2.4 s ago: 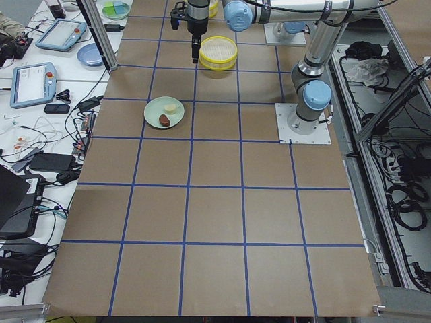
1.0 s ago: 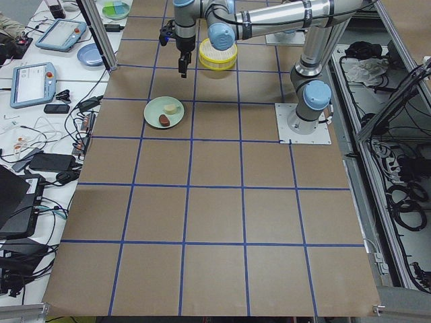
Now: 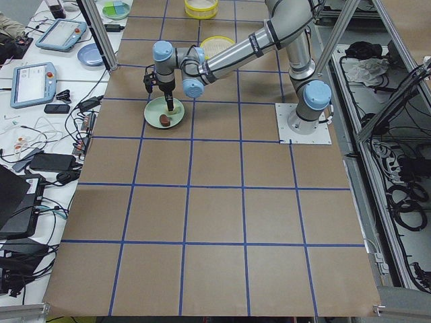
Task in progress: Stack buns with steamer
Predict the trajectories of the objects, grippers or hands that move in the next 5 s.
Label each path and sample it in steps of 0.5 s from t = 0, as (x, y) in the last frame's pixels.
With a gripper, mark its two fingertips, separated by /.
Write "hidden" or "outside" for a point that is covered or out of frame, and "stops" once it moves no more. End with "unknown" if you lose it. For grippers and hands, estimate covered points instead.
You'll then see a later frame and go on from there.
pale cream bun: (170, 108) (170, 108) (169, 101) (167, 89) (178, 77) (195, 65) (212, 52) (217, 56) (218, 57) (218, 57) hidden
yellow steamer basket: (201, 7) (201, 7) (201, 7) (201, 7) (202, 6) (204, 5) (205, 4) (206, 9) (209, 14) (212, 21) (215, 30)
left gripper: (171, 111)/(168, 104) (172, 113)/(169, 106) (170, 106)/(168, 100) (168, 93)/(166, 88) (179, 80)/(177, 76) (196, 68)/(195, 63) (213, 55)/(212, 50) (218, 58)/(217, 53) (219, 57)/(218, 52) (211, 60)/(210, 55) (190, 71)/(190, 66)
right gripper: outside outside outside outside outside outside outside outside outside (216, 10)/(216, 8) (219, 19)/(219, 17)

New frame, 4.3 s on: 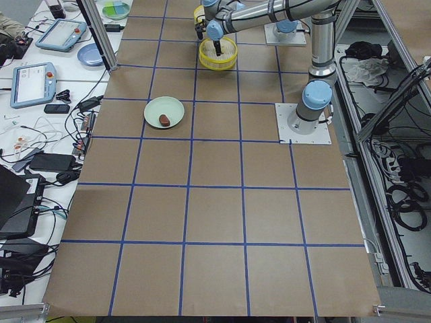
brown bun: (164, 120) (164, 120) (164, 120) (164, 120) (164, 120) (163, 116) (162, 112) (161, 105) (171, 72) (195, 48) (210, 40)
yellow steamer basket: (211, 17) (214, 26) (215, 32) (216, 37) (217, 41) (218, 42) stops
left gripper: (219, 56)/(218, 50) (198, 67)/(198, 61) (182, 83)/(184, 77) (167, 103)/(174, 97) (154, 120)/(165, 114) (154, 116)/(163, 111) (155, 112)/(162, 108) (156, 106)/(162, 103) (167, 73)/(171, 69) (192, 50)/(195, 45) (207, 42)/(209, 37)
right gripper: (215, 6)/(215, 4) (218, 15)/(218, 13) (219, 21)/(219, 19) (220, 26)/(220, 23) (221, 30)/(221, 27) (222, 31)/(221, 27) (223, 31)/(221, 28) (223, 31)/(221, 27) (211, 13)/(210, 9) outside outside

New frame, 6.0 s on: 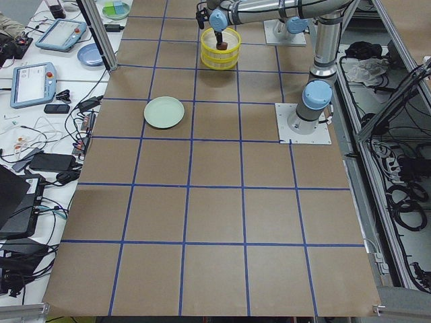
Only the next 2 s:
left gripper: (219, 48)/(221, 43) (211, 51)/(212, 46) (203, 54)/(204, 48) (194, 56)/(195, 51) (196, 57)/(197, 52)

